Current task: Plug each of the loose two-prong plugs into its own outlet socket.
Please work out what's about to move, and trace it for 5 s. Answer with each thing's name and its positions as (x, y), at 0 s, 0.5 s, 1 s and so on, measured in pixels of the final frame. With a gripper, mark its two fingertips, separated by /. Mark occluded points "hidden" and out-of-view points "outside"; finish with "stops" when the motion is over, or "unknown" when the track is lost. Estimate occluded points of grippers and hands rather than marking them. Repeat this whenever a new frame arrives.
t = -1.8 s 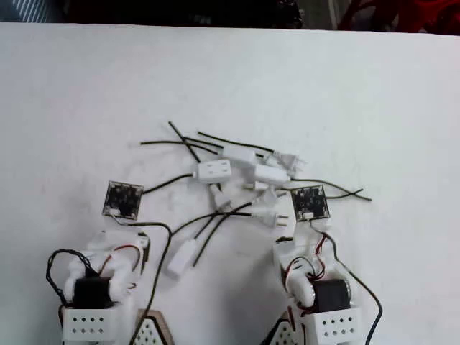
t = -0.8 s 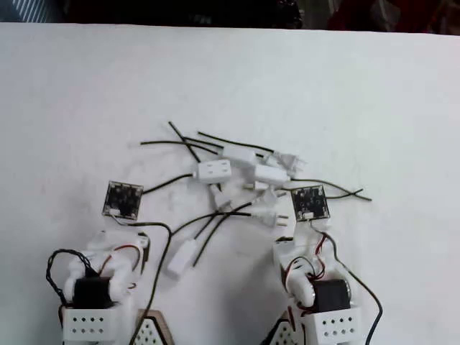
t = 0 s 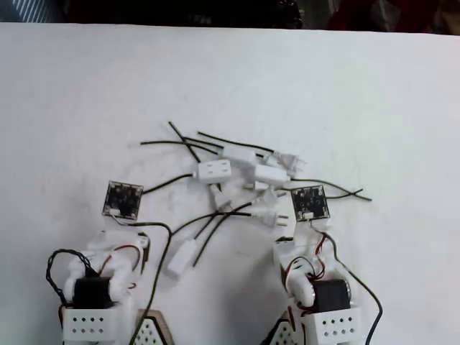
left gripper: (124, 224)/(142, 231) (126, 223)/(144, 230) (129, 222)/(147, 228) (127, 218)/(143, 223) (123, 213)/(136, 216) (121, 210)/(134, 211) stops
right gripper: (283, 236)/(295, 234) (283, 236)/(295, 234) (283, 236)/(295, 234) (285, 238)/(298, 234) (290, 240)/(303, 233) (283, 227)/(299, 217) (263, 218)/(284, 205) (255, 220)/(278, 206) (256, 224)/(280, 210) (258, 228)/(280, 214) (258, 231)/(280, 217)

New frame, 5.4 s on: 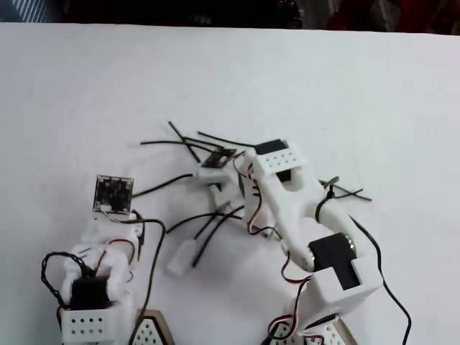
white two-prong plug with black cord: (264, 227) (264, 228) (263, 228) (262, 230) hidden (262, 187) (236, 200) (218, 211) (220, 216) (239, 207) (287, 181)
left gripper: (121, 210)/(134, 211) (121, 210)/(134, 211) (121, 210)/(134, 211) (121, 210)/(134, 211) (121, 210)/(134, 211) (112, 195)/(124, 198) (130, 174)/(143, 178) (164, 167)/(177, 172) (195, 178)/(206, 186) (191, 190)/(203, 198) (172, 211)/(186, 221)
right gripper: (259, 233)/(280, 220) (258, 234)/(277, 222) (257, 235)/(273, 225) (257, 235)/(272, 225) (258, 215)/(273, 206) (255, 198)/(272, 187) (227, 203)/(244, 193) (205, 213)/(223, 202) (203, 218)/(221, 206) (219, 204)/(238, 195) (257, 170)/(279, 170)

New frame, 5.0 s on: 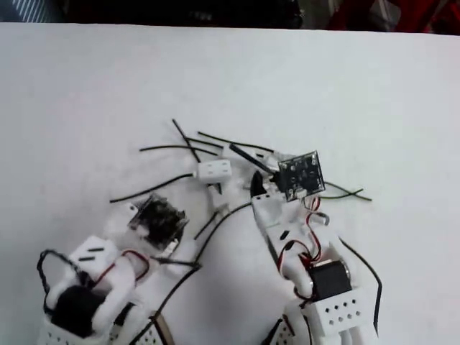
white outlet socket with black cord: (183, 257) (183, 257) (180, 257) (181, 257) (180, 256) (178, 255) (165, 236) (177, 236) (184, 232) (180, 229) (171, 226)
left gripper: (172, 211)/(186, 221) (174, 231)/(192, 260) (155, 225)/(170, 254) (166, 225)/(182, 255) (169, 229)/(185, 260) (167, 236)/(182, 267) (160, 218)/(176, 239) (171, 233)/(180, 265) (177, 240)/(181, 272) (175, 232)/(180, 257) (172, 222)/(182, 241)

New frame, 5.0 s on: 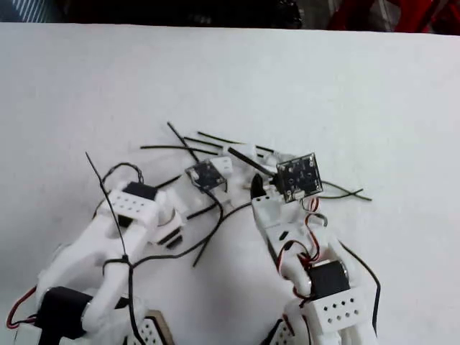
white two-prong plug with black cord: (287, 183) (290, 182) (298, 180) (303, 179) (300, 180) (292, 182) (291, 183) (291, 183) (257, 199) (224, 205) (199, 204)
white outlet socket with black cord: (171, 226) (180, 201) (190, 172) (190, 177) (191, 215) (194, 220) (188, 217) stops
white outlet socket with black cord: (215, 168) (213, 156) (209, 143) (205, 140) stops
white two-prong plug with black cord: (221, 196) (229, 175) (234, 150) (236, 151) (244, 160) stops
left gripper: (172, 222)/(182, 241) (182, 201)/(192, 216) (193, 175)/(203, 191) (192, 177)/(203, 196) (185, 201)/(199, 228) (173, 190)/(188, 218) (175, 202)/(189, 228) (152, 189)/(167, 211) (121, 169)/(134, 190) (77, 169)/(95, 178) (69, 188)/(87, 192)
right gripper: (257, 173)/(278, 172) (262, 171)/(282, 171) (272, 167)/(292, 168) (277, 165)/(296, 167) (274, 166)/(294, 167) (263, 170)/(284, 170) (262, 171)/(282, 171) (262, 171)/(282, 171) (235, 195)/(254, 188) (206, 206)/(223, 195) (186, 213)/(203, 200)

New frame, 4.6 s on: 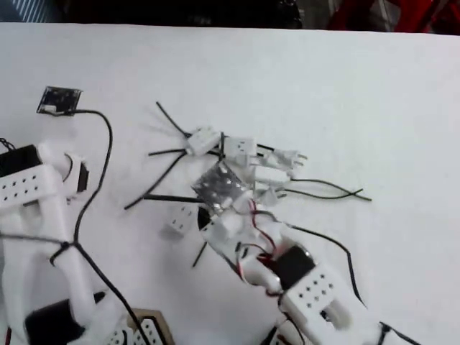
white two-prong plug with black cord: (218, 205) (194, 203) (178, 210) (175, 205) (172, 210) (176, 214) (177, 214) (195, 174) (233, 118) (257, 112) (257, 114)
white outlet socket with black cord: (184, 216) (184, 216) (184, 216) (184, 216) (184, 216) (186, 218) (186, 214) (185, 206) hidden (285, 105) (282, 106)
left gripper: (70, 170)/(88, 177) (69, 193)/(86, 196) (83, 206)/(100, 210) (83, 208)/(100, 211) stops
right gripper: (201, 207)/(218, 196) (182, 215)/(199, 201) (173, 226)/(190, 211) (168, 223)/(186, 208) (167, 226)/(185, 211) (170, 229)/(188, 213) (170, 227)/(187, 210) (183, 180)/(201, 167) (219, 118)/(238, 110) (248, 114)/(266, 108) (259, 124)/(282, 116)

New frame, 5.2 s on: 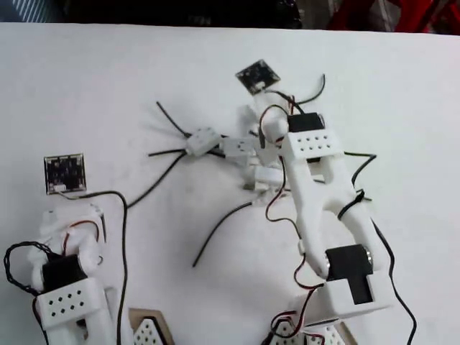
white outlet socket with black cord: (280, 107) (270, 119) stops
white two-prong plug with black cord: (267, 198) (267, 198) (266, 199) (264, 203) hidden hidden hidden hidden hidden (257, 203) (248, 190)
right gripper: (259, 132)/(285, 121) (254, 160)/(280, 147) (251, 189)/(276, 176) (254, 208)/(277, 195) (257, 224)/(277, 211) (258, 226)/(275, 214) (257, 226)/(273, 215) (256, 227)/(272, 216) (254, 227)/(270, 217) (251, 217)/(267, 205) (240, 193)/(257, 183)

